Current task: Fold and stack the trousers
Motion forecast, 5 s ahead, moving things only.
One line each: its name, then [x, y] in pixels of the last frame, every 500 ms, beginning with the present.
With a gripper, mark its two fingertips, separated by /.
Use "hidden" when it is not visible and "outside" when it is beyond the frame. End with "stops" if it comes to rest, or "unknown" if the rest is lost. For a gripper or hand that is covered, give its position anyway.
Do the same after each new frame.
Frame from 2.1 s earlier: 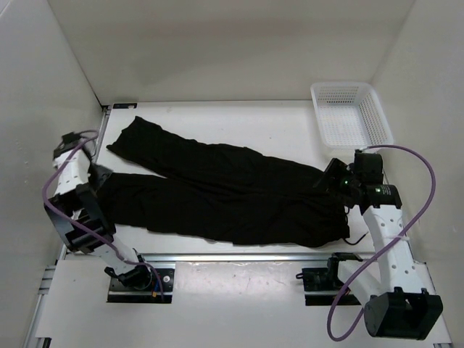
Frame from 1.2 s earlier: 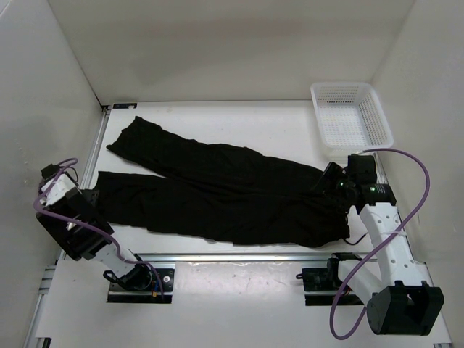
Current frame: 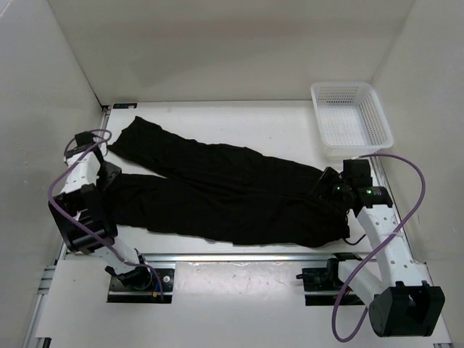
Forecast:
black trousers: [224, 191] [224, 191] [224, 191] [224, 190] [223, 188] [223, 188] [223, 186] [224, 186] [225, 186] [225, 185] [221, 172]
robot's left gripper: [107, 196]/[117, 182] [109, 184]/[121, 171] [116, 191]/[129, 179] [108, 196]/[118, 183] [122, 195]/[128, 187] [133, 168]/[140, 161] [117, 137]/[120, 133] [89, 209]/[97, 196] [105, 205]/[107, 202] [103, 184]/[103, 184] [91, 118]/[91, 118]
robot's right gripper: [308, 194]/[325, 206] [303, 229]/[315, 241] [312, 230]/[324, 247] [316, 233]/[316, 233] [317, 228]/[317, 228] [318, 228]/[318, 228] [318, 227]/[318, 227] [316, 224]/[316, 224] [316, 223]/[316, 223] [318, 220]/[318, 220] [333, 194]/[333, 194]

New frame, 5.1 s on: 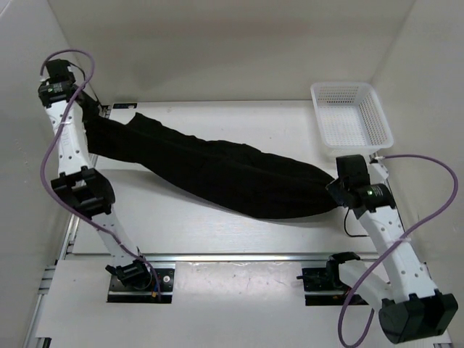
black trousers: [220, 170] [230, 171] [231, 171] [231, 171] [231, 171] [230, 171] [229, 175] [229, 179] stops
robot's left gripper: [96, 116]/[96, 116] [127, 117]/[127, 117] [128, 118]/[141, 103] [115, 122]/[123, 115] [127, 161]/[139, 149] [131, 145]/[131, 145] [122, 154]/[123, 154] [101, 132]/[110, 124] [133, 129]/[147, 119] [146, 134]/[152, 131] [141, 137]/[151, 132]
robot's right gripper: [334, 190]/[334, 190] [334, 174]/[334, 174] [331, 163]/[346, 180] [323, 192]/[337, 208] [315, 199]/[327, 217] [322, 198]/[322, 198] [327, 201]/[336, 215] [341, 191]/[352, 206] [342, 179]/[351, 191] [339, 185]/[340, 185] [340, 184]/[340, 184]

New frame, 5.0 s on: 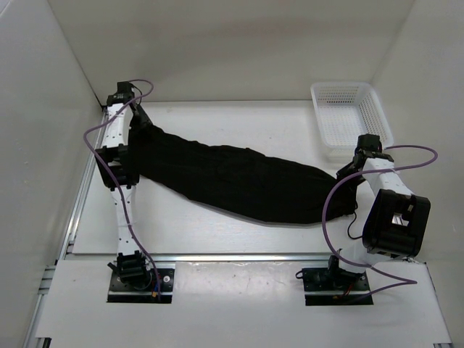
black trousers: [229, 179] [231, 178] [238, 175] stops
robot's left gripper: [141, 138]/[151, 132] [148, 139]/[148, 138] [139, 114]/[139, 113] [142, 130]/[158, 119] [111, 112]/[111, 112] [122, 151]/[137, 138] [128, 151]/[131, 149] [120, 142]/[123, 140] [121, 145]/[124, 142] [123, 147]/[126, 144] [126, 145]/[126, 145]
robot's right gripper: [340, 184]/[340, 184] [340, 183]/[340, 183] [350, 177]/[350, 177] [341, 164]/[354, 182] [357, 150]/[372, 171] [352, 156]/[368, 175] [351, 156]/[366, 175] [350, 155]/[365, 175] stops

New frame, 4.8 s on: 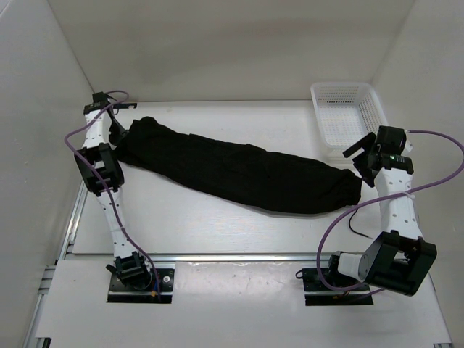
black trousers: [238, 171] [238, 171] [237, 172] [236, 173] [239, 173] [242, 174] [253, 174] [256, 174] stops
robot's left gripper: [126, 147]/[126, 147] [121, 135]/[121, 135] [112, 145]/[122, 137] [112, 159]/[128, 146] [124, 160]/[125, 159] [130, 123]/[130, 123] [192, 124]/[192, 124] [198, 138]/[198, 138] [200, 138]/[200, 138] [199, 140]/[199, 140] [198, 147]/[198, 147]

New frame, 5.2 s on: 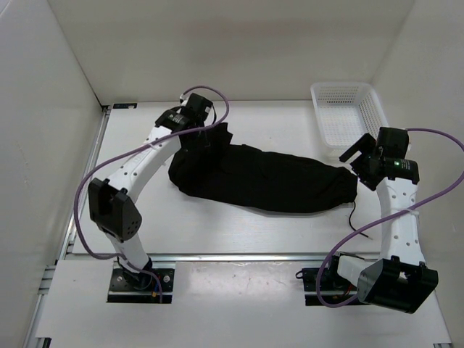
black trousers: [257, 175] [262, 178] [261, 178] [262, 178] [262, 178] [263, 178] [265, 179] [265, 179] [263, 178] [263, 178] [248, 175]
robot's left gripper: [199, 148]/[199, 148] [235, 172]/[242, 173] [229, 157]/[229, 157] [224, 155]/[241, 157] [231, 179]/[244, 183] [235, 180]/[235, 180] [247, 158]/[247, 158] [247, 169]/[256, 170] [217, 138]/[224, 138] [178, 168]/[198, 163] [190, 169]/[190, 169]
robot's right gripper: [343, 160]/[361, 178] [341, 164]/[360, 182] [341, 165]/[359, 183] [333, 168]/[351, 183] stops

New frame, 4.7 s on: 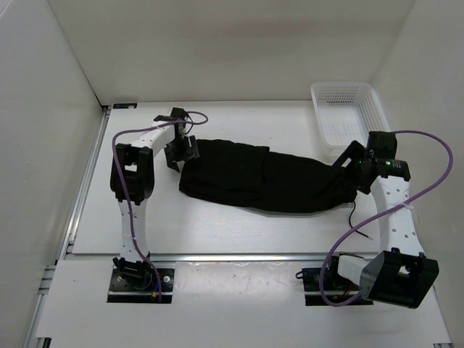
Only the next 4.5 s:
black trousers: [263, 178] [239, 174] [196, 161] [207, 159] [235, 175] stops
robot's left gripper: [180, 171]/[197, 166] [178, 164]/[178, 164] [146, 114]/[146, 114] [200, 113]/[200, 113] [259, 152]/[271, 152] [215, 154]/[215, 154] [192, 188]/[192, 188] [180, 180]/[202, 175] [170, 154]/[195, 148] unknown
robot's right gripper: [334, 169]/[353, 184] [334, 168]/[354, 184] [318, 177]/[326, 182] [307, 177]/[307, 177] [314, 170]/[323, 175] [303, 162]/[305, 163] [264, 181]/[265, 181] [253, 167]/[276, 167] [280, 145]/[307, 147] unknown

